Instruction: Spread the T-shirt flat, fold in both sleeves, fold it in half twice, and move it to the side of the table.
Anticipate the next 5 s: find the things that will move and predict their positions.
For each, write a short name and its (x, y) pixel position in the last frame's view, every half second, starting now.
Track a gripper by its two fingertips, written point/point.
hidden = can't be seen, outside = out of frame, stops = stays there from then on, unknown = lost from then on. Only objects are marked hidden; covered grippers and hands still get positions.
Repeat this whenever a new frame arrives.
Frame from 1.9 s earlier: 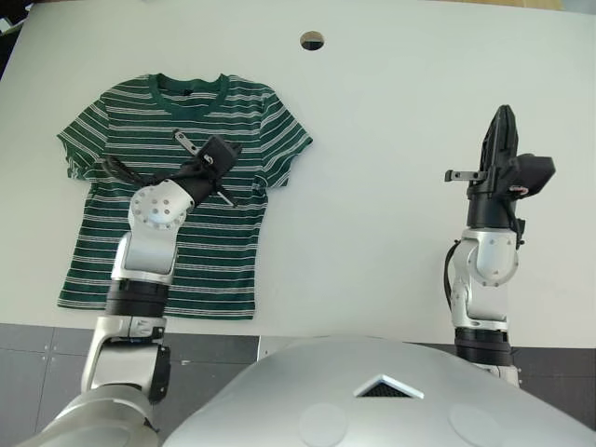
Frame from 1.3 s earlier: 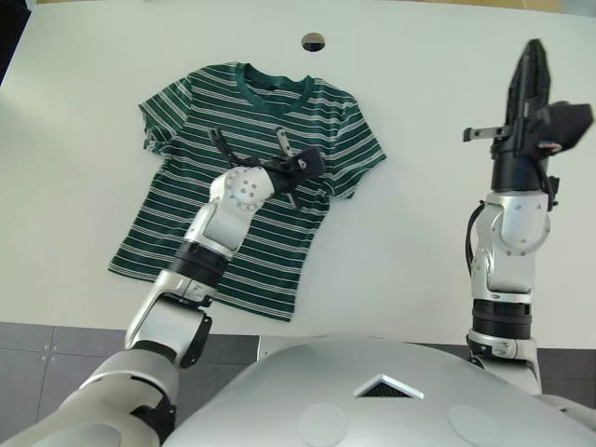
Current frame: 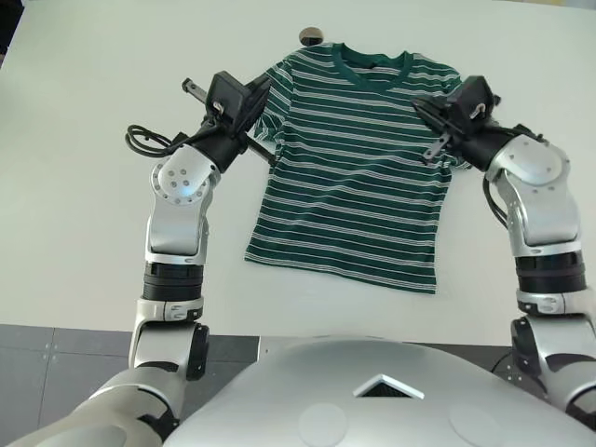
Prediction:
green striped T-shirt: (359, 166) (367, 180) (370, 187) (370, 187) (370, 187) (372, 188) (372, 189) stops
left gripper: (266, 75)/(271, 78) (258, 79)/(262, 82) (254, 96)/(259, 99) (254, 121)/(259, 124) (265, 127)/(270, 130) (321, 115)/(326, 119) (332, 126)/(337, 129) (301, 44)/(311, 50) (296, 86)/(305, 94) (291, 128)/(298, 137) (278, 176)/(282, 187)
right gripper: (411, 102)/(413, 98) (388, 226)/(389, 221) (386, 231)/(387, 226) (398, 157)/(401, 152) (490, 84)/(497, 79) (511, 143)/(524, 141) (482, 136)/(485, 125) (478, 142)/(480, 137) (443, 142)/(445, 138) (408, 142)/(411, 139) (433, 205)/(443, 181)

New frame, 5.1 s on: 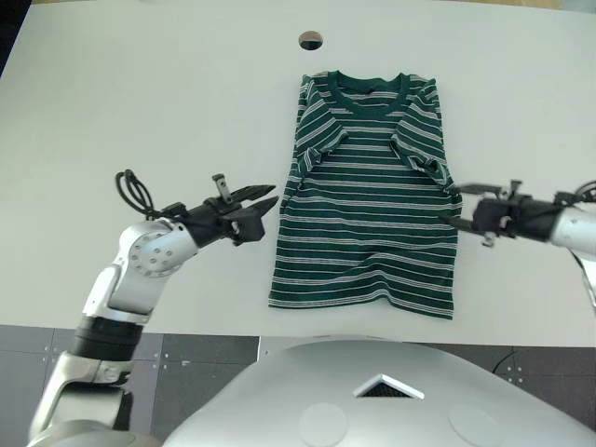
green striped T-shirt: (369, 192) (368, 192) (368, 191) (367, 191) (365, 197) (361, 210) (366, 171) (363, 161) (361, 150) (360, 146) (355, 157)
left gripper: (276, 186)/(278, 197) (272, 213)/(272, 229) (286, 239)/(283, 258) (298, 264)/(293, 282) (293, 283)/(291, 288) (277, 265)/(276, 270) (278, 127)/(281, 132) (296, 103)/(299, 108) (314, 79)/(318, 83) (330, 135)/(332, 139) (318, 174)/(319, 178)
right gripper: (439, 218)/(450, 189) (446, 249)/(446, 225) (429, 271)/(424, 248) (413, 287)/(406, 269) (405, 291)/(405, 285) (424, 280)/(424, 273) (453, 153)/(456, 146) (439, 126)/(442, 120) (425, 99)/(429, 94) (412, 111)/(414, 107) (396, 163)/(397, 159)

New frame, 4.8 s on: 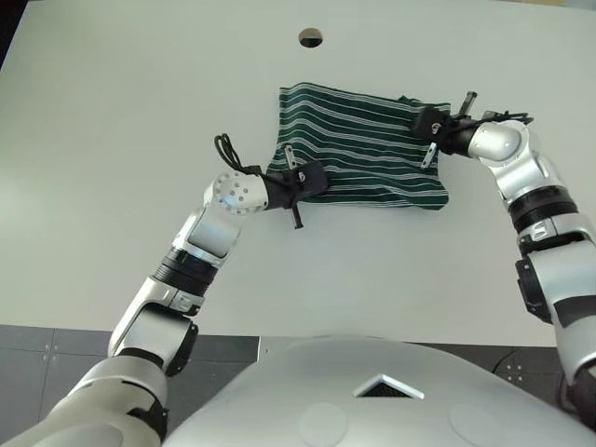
green striped T-shirt: (360, 147) (346, 178) (346, 181) (348, 181) (348, 192) (347, 198) (346, 195) (344, 189) (341, 183) (341, 172) (342, 156)
left gripper: (328, 178)/(329, 182) (300, 166)/(301, 170) (306, 145)/(307, 149) (321, 208)/(321, 212) (308, 189)/(309, 199) (276, 193)/(278, 212) (257, 214)/(258, 235) (267, 202)/(269, 217) (278, 191)/(279, 199) (286, 168)/(287, 172) (289, 131)/(291, 136)
right gripper: (411, 129)/(412, 126) (368, 230)/(367, 227) (379, 189)/(379, 185) (395, 194)/(395, 190) (398, 165)/(400, 153) (414, 189)/(414, 166) (427, 237)/(423, 211) (417, 233)/(415, 215) (407, 230)/(406, 219) (402, 207)/(402, 200) (404, 161)/(404, 154)

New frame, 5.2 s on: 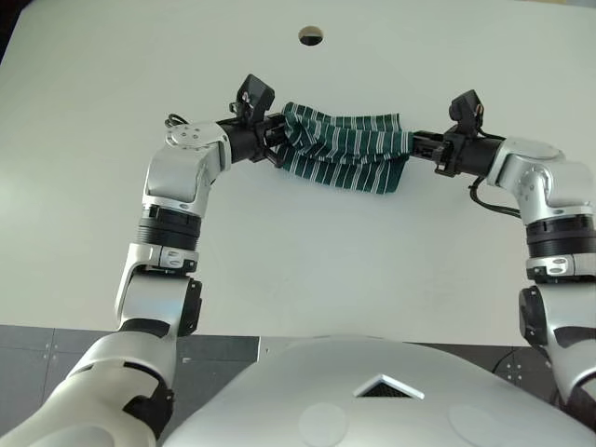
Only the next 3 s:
green striped T-shirt: (343, 151) (344, 141) (343, 141) (348, 141) (414, 154) (501, 172) (501, 170)
left gripper: (291, 118)/(292, 124) (286, 85)/(290, 89) (257, 43)/(264, 46) (238, 28)/(243, 30) (245, 24)/(251, 27) (241, 57)/(247, 59) (240, 113)/(245, 115)
right gripper: (404, 145)/(405, 139) (420, 86)/(424, 80) (393, 73)/(398, 68) (332, 128)/(334, 123) (398, 149)/(399, 145) (493, 143)/(496, 139) (507, 78)/(513, 77)

